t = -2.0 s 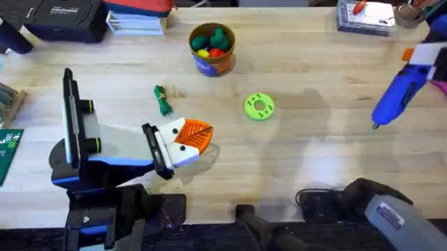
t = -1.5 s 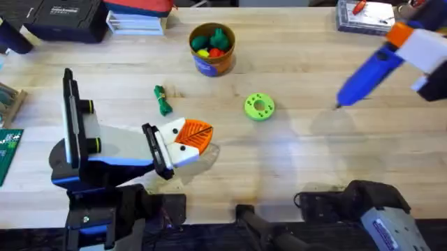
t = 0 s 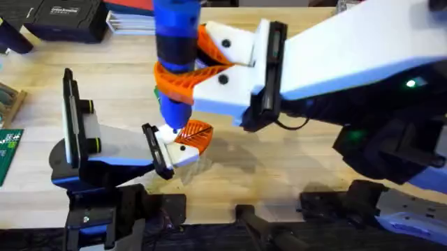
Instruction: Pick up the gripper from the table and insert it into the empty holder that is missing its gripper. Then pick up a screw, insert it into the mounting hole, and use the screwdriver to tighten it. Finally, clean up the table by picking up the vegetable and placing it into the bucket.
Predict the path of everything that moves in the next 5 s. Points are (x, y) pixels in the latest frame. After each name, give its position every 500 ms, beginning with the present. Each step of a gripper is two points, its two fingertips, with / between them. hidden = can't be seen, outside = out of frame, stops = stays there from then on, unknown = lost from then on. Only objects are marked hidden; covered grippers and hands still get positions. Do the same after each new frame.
blue electric screwdriver: (176, 54) (166, 63) (166, 65) (165, 67) (164, 69) (164, 69) (164, 70) (164, 70) (167, 49) (235, 36) (293, 54)
right gripper: (156, 64)/(176, 40) (146, 71)/(168, 44) (146, 73)/(167, 45) (145, 76)/(165, 48) (145, 77)/(164, 49) (145, 78)/(164, 50) (145, 78)/(164, 50) (145, 78)/(164, 50) (145, 55)/(169, 26) (218, 39)/(235, 19) (287, 58)/(293, 46)

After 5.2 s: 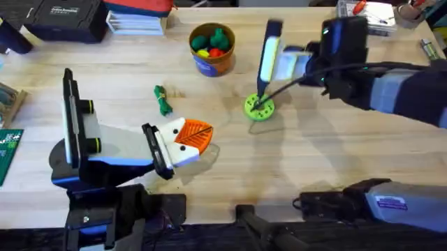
green toy vegetable bundle: (163, 100) (163, 100) (163, 100) (163, 100) hidden (163, 100) (163, 100) (163, 100) (170, 91) (190, 67) (209, 42)
left gripper: (212, 126)/(213, 128) (212, 126)/(213, 128) (210, 122)/(215, 132) (200, 104)/(218, 132) (169, 80)/(200, 96) (141, 81)/(178, 76) (136, 100)/(170, 87) (144, 107)/(176, 93) (159, 95)/(187, 84) (180, 67)/(199, 60) (202, 38)/(212, 35)
right gripper: (302, 73)/(303, 61) (298, 87)/(306, 61) (299, 69)/(325, 35) (292, 58)/(333, 25) (283, 53)/(328, 21) (281, 50)/(326, 18) (282, 53)/(325, 22) stops

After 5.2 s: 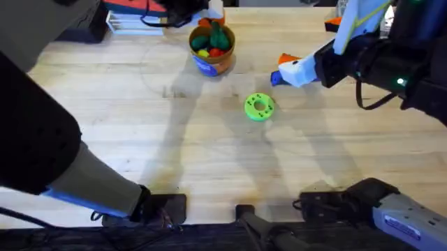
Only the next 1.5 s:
green toy vegetable bundle: (217, 33) (216, 33) (214, 43) (214, 43)
left gripper: (210, 27)/(217, 25) (207, 27)/(213, 24) (194, 40)/(228, 15) (173, 26)/(217, 15)
right gripper: (282, 54)/(325, 24) (282, 54)/(325, 24) (282, 54)/(325, 24) (291, 46)/(342, 15)

